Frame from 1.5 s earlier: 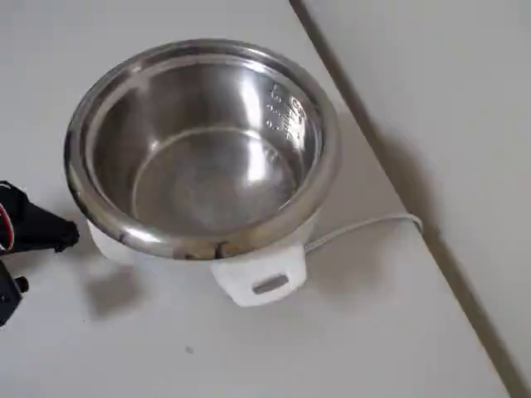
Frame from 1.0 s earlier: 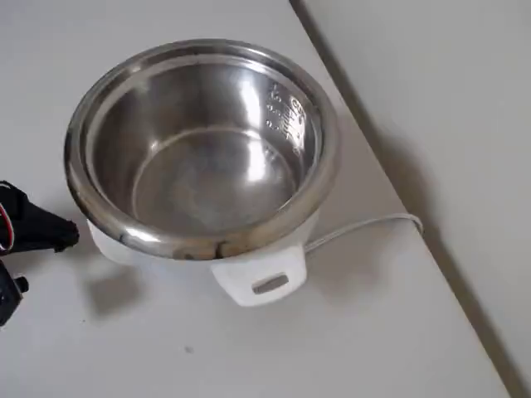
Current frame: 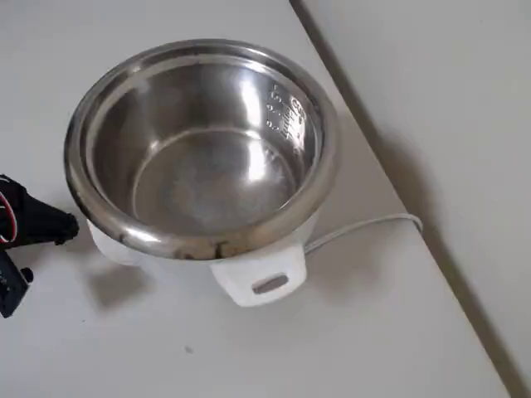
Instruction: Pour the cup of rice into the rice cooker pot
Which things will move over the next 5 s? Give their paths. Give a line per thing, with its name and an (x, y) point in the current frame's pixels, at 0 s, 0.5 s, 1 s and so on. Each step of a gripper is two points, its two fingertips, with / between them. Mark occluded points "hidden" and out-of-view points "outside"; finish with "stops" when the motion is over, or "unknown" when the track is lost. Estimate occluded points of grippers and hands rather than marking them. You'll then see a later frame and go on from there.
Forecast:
clear plastic cup: hidden hidden hidden hidden hidden hidden hidden hidden (110, 52) (114, 23) (136, 10)
white rice: hidden hidden hidden hidden hidden hidden hidden hidden (110, 55) (112, 26) (133, 17)
black robot gripper: (76, 221)/(76, 231) (61, 205)/(60, 208) (46, 188)/(44, 184) (79, 178)/(68, 159) (117, 170)/(95, 138) (123, 165)/(97, 137) (129, 161)/(98, 135) (130, 125)/(95, 99) (129, 81)/(91, 54) (139, 38)/(99, 19) (157, 26)/(124, 2)

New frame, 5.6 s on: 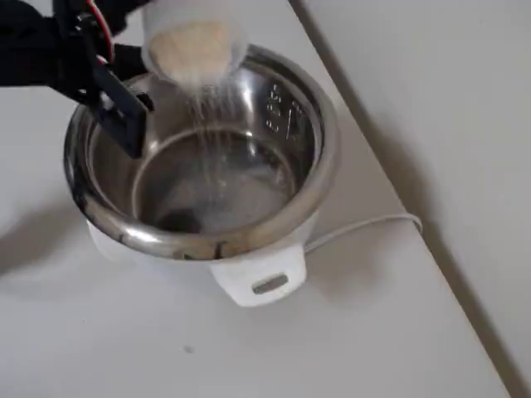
white rice: (192, 56) (200, 102) (208, 148) (214, 184) stops
black robot gripper: (191, 64)/(182, 7) (178, 43)/(165, 4) (166, 23)/(149, 2) (154, 16)/(133, 8) (145, 64)/(120, 49) (136, 112)/(107, 91) (129, 151)/(95, 123) (128, 154)/(91, 119) (127, 156)/(86, 114) (104, 132)/(49, 67) (81, 108)/(12, 19)

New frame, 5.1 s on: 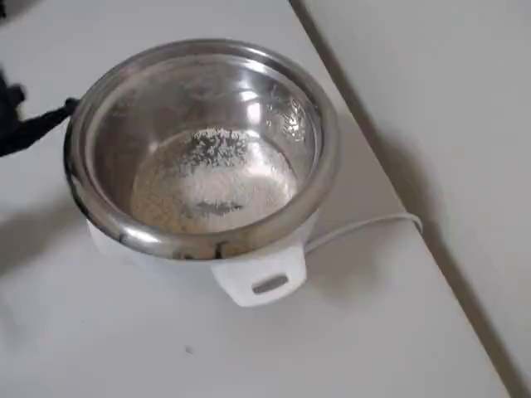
black robot gripper: (76, 104)/(4, 10) (65, 159)/(23, 108) (54, 214)/(41, 207) (50, 236)/(49, 246) stops

